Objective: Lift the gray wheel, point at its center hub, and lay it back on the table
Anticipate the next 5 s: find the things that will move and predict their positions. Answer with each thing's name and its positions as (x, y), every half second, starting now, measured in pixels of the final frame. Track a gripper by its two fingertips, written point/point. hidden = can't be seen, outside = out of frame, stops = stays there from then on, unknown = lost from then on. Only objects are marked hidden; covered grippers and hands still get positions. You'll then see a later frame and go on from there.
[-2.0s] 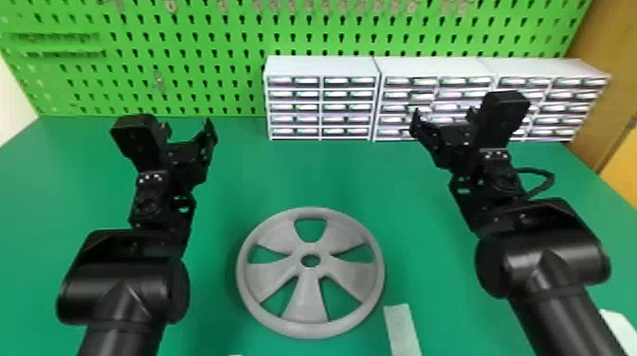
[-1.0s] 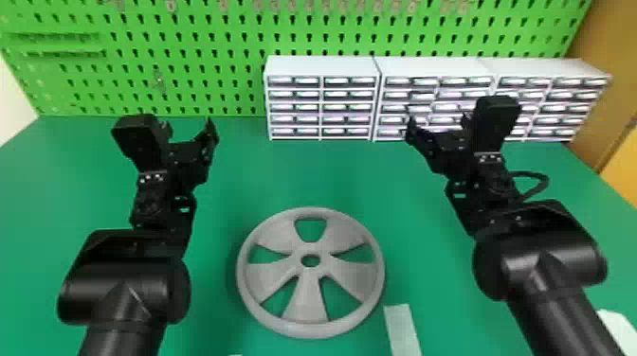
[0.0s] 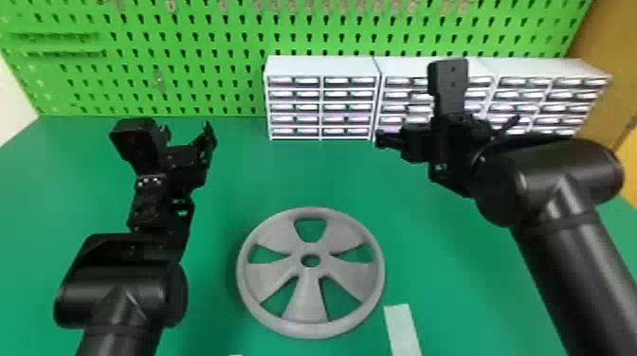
robot's left gripper: (172, 126)/(208, 123) (171, 121)/(208, 120) (173, 116)/(210, 116) (172, 111)/(210, 113) stops
robot's right gripper: (379, 131)/(422, 125) (370, 149)/(411, 143) (364, 178)/(402, 172) (357, 210)/(394, 201) (349, 226)/(385, 215) (356, 238)/(392, 227) (354, 246)/(389, 234) (355, 250)/(391, 238) (362, 249)/(383, 242) (371, 245)/(376, 244) (371, 244)/(376, 242)

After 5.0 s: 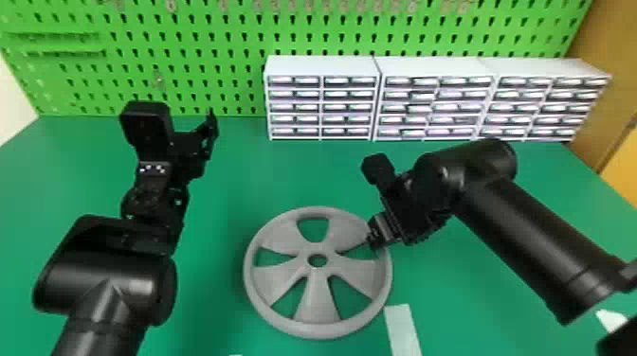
gray spoked wheel: (317, 268) (317, 264) (316, 234) (313, 199) (310, 158) (314, 127) (322, 103) (331, 78) (338, 65) (344, 55) (345, 55)
robot's left gripper: (172, 108)/(210, 111) (171, 108)/(210, 111) (171, 109)/(210, 112) (169, 111)/(207, 113) (164, 105)/(204, 107) (195, 100)/(236, 102) (215, 100)/(258, 103) (214, 109)/(257, 111) (220, 113)/(262, 115) (225, 116)/(267, 118) (237, 114)/(266, 115)
robot's right gripper: (371, 244)/(376, 242) (371, 240)/(376, 238) (372, 215)/(376, 214) (364, 183)/(369, 182) (364, 147)/(369, 146) (371, 109)/(376, 108) (383, 80)/(388, 79) (398, 64)/(404, 63) (415, 52)/(421, 51) (421, 44)/(428, 44) (420, 46)/(427, 45)

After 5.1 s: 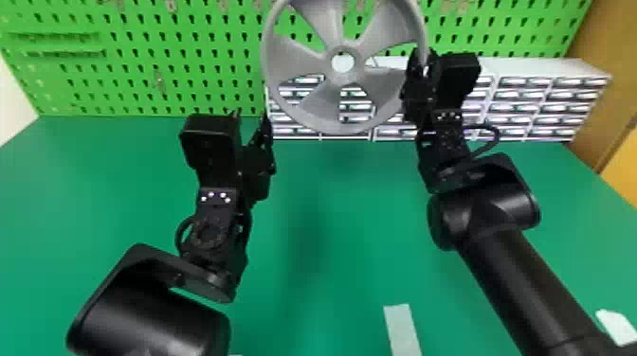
gray spoked wheel: (344, 56) (345, 57) (340, 61) (334, 66) (326, 67) (317, 66) (309, 63) (302, 59) stops
robot's left gripper: (244, 113)/(264, 114) (264, 114)/(265, 114) (291, 120)/(292, 120) (322, 113)/(322, 113) (323, 92)/(324, 92) (309, 68)/(309, 68) (297, 67)/(298, 67) (296, 65)/(297, 65) stops
robot's right gripper: (420, 46)/(426, 46) (421, 47)/(428, 47) (420, 48)/(427, 48) (411, 52)/(418, 51) (398, 57)/(404, 56) (391, 54)/(397, 53) (387, 49)/(394, 48) (381, 46)/(387, 46) stops

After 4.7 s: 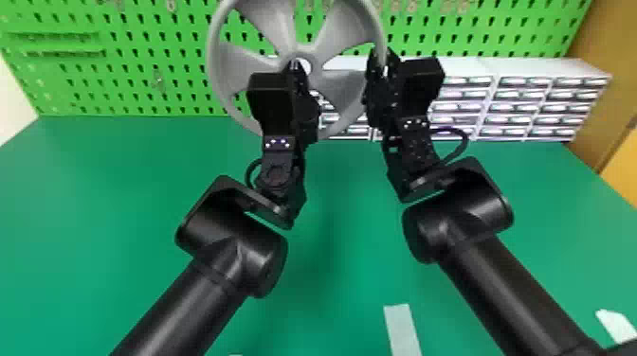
gray spoked wheel: (297, 58) (300, 58) (300, 58) (303, 57) (307, 59) (311, 64) (316, 68) (324, 70) (329, 76) (325, 97) (322, 127)
robot's left gripper: (298, 61)/(299, 61) (298, 62)/(299, 62) (298, 63)/(298, 63) (297, 63)/(298, 63) (305, 63)/(306, 63) (297, 70)/(297, 70) (275, 98)/(276, 98) (262, 103)/(263, 102) (250, 106)/(251, 106) (246, 101)/(247, 101) (241, 97)/(242, 97)
robot's right gripper: (377, 46)/(384, 45) (379, 46)/(386, 45) (380, 46)/(386, 45) (380, 45)/(387, 45) (388, 45)/(394, 45) (389, 51)/(396, 51) (393, 52)/(400, 51) (398, 50)/(405, 50) (402, 61)/(408, 61) (395, 84)/(400, 83) (387, 116)/(393, 116)

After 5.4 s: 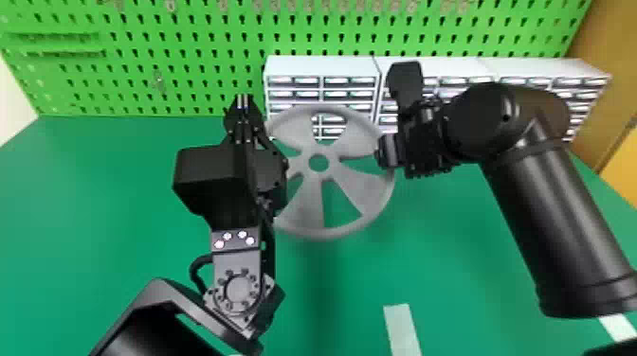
gray spoked wheel: (320, 167) (315, 208) (315, 240) (319, 252) (323, 256) stops
robot's left gripper: (246, 95)/(247, 95) (250, 93)/(251, 93) (252, 93)/(253, 93) (252, 93)/(253, 92) (252, 92)/(253, 92) (251, 92)/(251, 92) (250, 92)/(251, 92) (244, 97)/(245, 97) (233, 102)/(234, 102) (226, 101)/(229, 100) (197, 101)/(215, 98)
robot's right gripper: (384, 158)/(389, 158) (377, 195)/(382, 194) (376, 222)/(381, 221) (379, 236)/(384, 235) (382, 243)/(389, 241) (381, 243)/(393, 241) (373, 237)/(399, 233) (372, 202)/(397, 202) (385, 147)/(410, 148) (415, 91)/(443, 93) (432, 74)/(463, 75)

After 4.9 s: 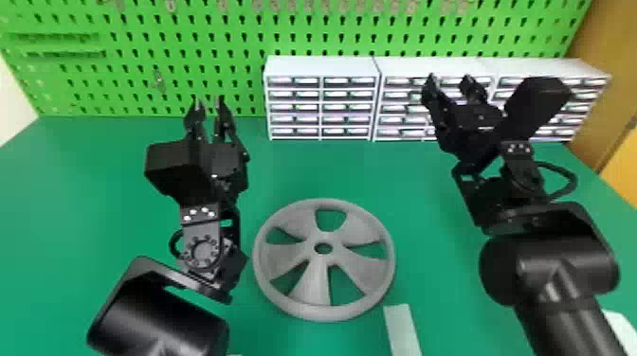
robot's left gripper: (204, 99)/(218, 97) (172, 122)/(208, 116) (173, 137)/(212, 132) (183, 134)/(220, 132) (181, 135)/(217, 133) (159, 39)/(202, 40) outside outside outside stops
robot's right gripper: (433, 73)/(463, 74) (425, 89)/(461, 89) (417, 112)/(456, 110) (419, 117)/(458, 115) (417, 118)/(456, 115) (435, 23)/(480, 22) outside outside stops

